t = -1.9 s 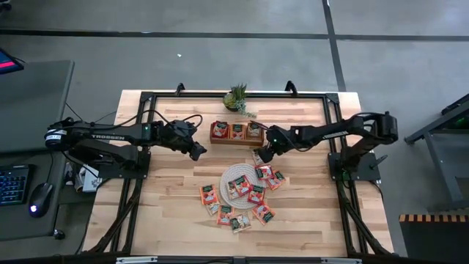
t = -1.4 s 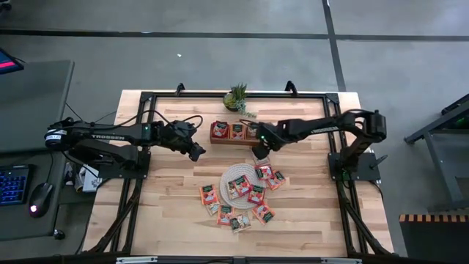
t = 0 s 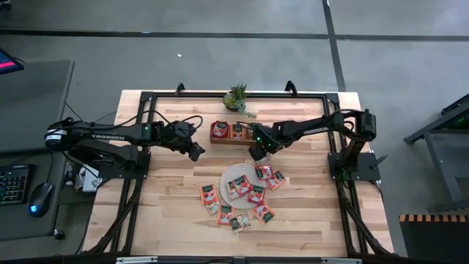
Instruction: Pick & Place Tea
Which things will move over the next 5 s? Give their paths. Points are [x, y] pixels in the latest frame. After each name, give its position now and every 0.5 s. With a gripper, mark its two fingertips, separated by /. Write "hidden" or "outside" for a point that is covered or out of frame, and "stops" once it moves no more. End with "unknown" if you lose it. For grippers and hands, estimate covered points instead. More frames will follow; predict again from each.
beige tea bag: [260, 156] [261, 157] [261, 157] [261, 159] [261, 161] [260, 162] [257, 162] [256, 161] [255, 161] [254, 160] [246, 157]
robot's right gripper: [259, 158]/[268, 154] [262, 157]/[269, 155] [267, 157]/[268, 156] [267, 155]/[267, 155] [266, 151]/[266, 151] [265, 162]/[270, 160] [263, 168]/[273, 166] [259, 166]/[269, 164] [262, 162]/[267, 161] [264, 159]/[264, 159] [256, 156]/[256, 156]

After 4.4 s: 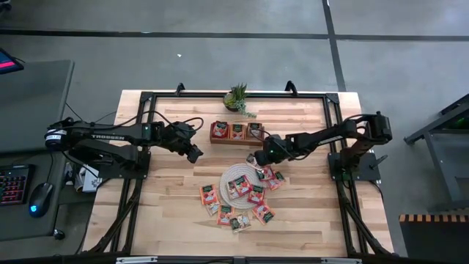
beige tea bag: [255, 161] [248, 158] [240, 155] [235, 149] [239, 128] [230, 108] [230, 102] [230, 96] [232, 92] [235, 90] [239, 88]
robot's left gripper: [200, 151]/[203, 154] [200, 151]/[203, 154] [200, 152]/[203, 155] [203, 151]/[206, 153] [214, 145]/[216, 148] [222, 130]/[222, 133] [217, 110]/[215, 114] [221, 102]/[219, 106] [228, 100]/[226, 104] [230, 102]/[229, 107] [232, 104]/[230, 108]
robot's right gripper: [264, 160]/[265, 159] [258, 157]/[258, 157] [247, 151]/[247, 151] [243, 145]/[243, 145] [248, 127]/[248, 127] [242, 110]/[242, 110] [244, 99]/[244, 99] [245, 98]/[245, 98] [244, 99]/[244, 99] [244, 99]/[244, 99] [253, 94]/[253, 94]

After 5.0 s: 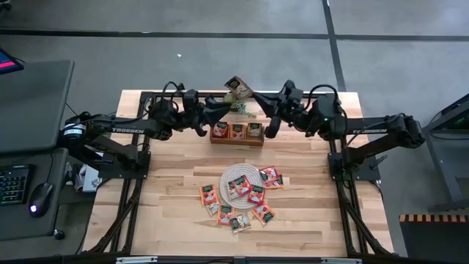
beige tea bag: [239, 88] [238, 90] [237, 93] [236, 95] [236, 95] [236, 95] [237, 97] [244, 109] [244, 123] [237, 123] [240, 126]
robot's left gripper: [232, 104]/[230, 108] [231, 101]/[231, 105] [231, 98]/[231, 102] [234, 97]/[233, 102] [233, 96]/[233, 101] [233, 98]/[233, 98] [234, 99]/[234, 99] [238, 112]/[238, 112] [238, 124]/[238, 124] [231, 121]/[231, 121] [236, 126]/[236, 126]
robot's right gripper: [253, 94]/[253, 94] [251, 98]/[251, 98] [251, 98]/[251, 98] [250, 99]/[250, 99] [250, 100]/[250, 100] [250, 100]/[250, 100] [249, 104]/[250, 103] [259, 109]/[261, 102] [264, 120]/[264, 111] [250, 123]/[251, 113] [245, 128]/[245, 118]

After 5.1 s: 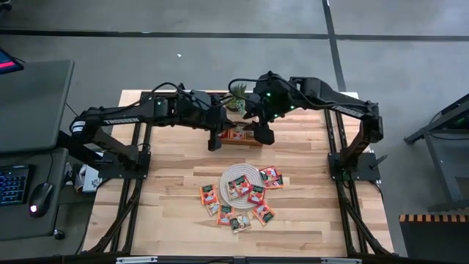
beige tea bag: [240, 126] [241, 126] [242, 126] [245, 124] [251, 115] [253, 117] [254, 126] [254, 127] stops
robot's left gripper: [236, 126]/[236, 126] [236, 125]/[236, 125] [235, 126]/[235, 128] [226, 109]/[229, 122] [194, 96]/[199, 109] [179, 100]/[185, 112] [177, 108]/[182, 118] stops
robot's right gripper: [245, 130]/[245, 120] [246, 128]/[246, 124] [245, 123]/[245, 123] [250, 121]/[250, 121] [255, 112]/[255, 112] [254, 117]/[254, 117] [256, 126]/[256, 126] stops

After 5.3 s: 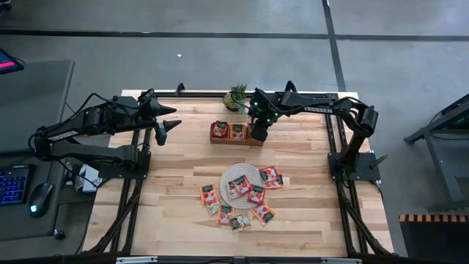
robot's left gripper: [177, 110]/[182, 121] [178, 113]/[182, 124] [179, 115]/[184, 125] [183, 116]/[188, 126] [198, 132]/[201, 139] [210, 155]/[213, 161] [218, 166]/[222, 171] stops
robot's right gripper: [255, 128]/[256, 127] [253, 131]/[256, 125] [253, 144]/[255, 138] [250, 170]/[251, 164] [248, 175]/[249, 169] [245, 177]/[246, 171] [246, 179]/[246, 172] [244, 178]/[244, 171] [242, 180]/[242, 173] [244, 181]/[244, 176] [242, 176]/[242, 176]

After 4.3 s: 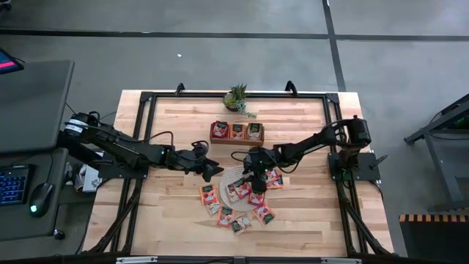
red tea bag: [242, 188] [241, 183] [240, 178] [238, 172] stops
robot's right gripper: [244, 182]/[243, 175] [244, 179]/[244, 178] [240, 169]/[240, 169] [240, 160]/[240, 160] [244, 160]/[244, 160] [243, 159]/[243, 159] [242, 160]/[242, 159] [239, 162]/[242, 157] [240, 163]/[245, 160] [236, 166]/[240, 163] [233, 165]/[237, 162]

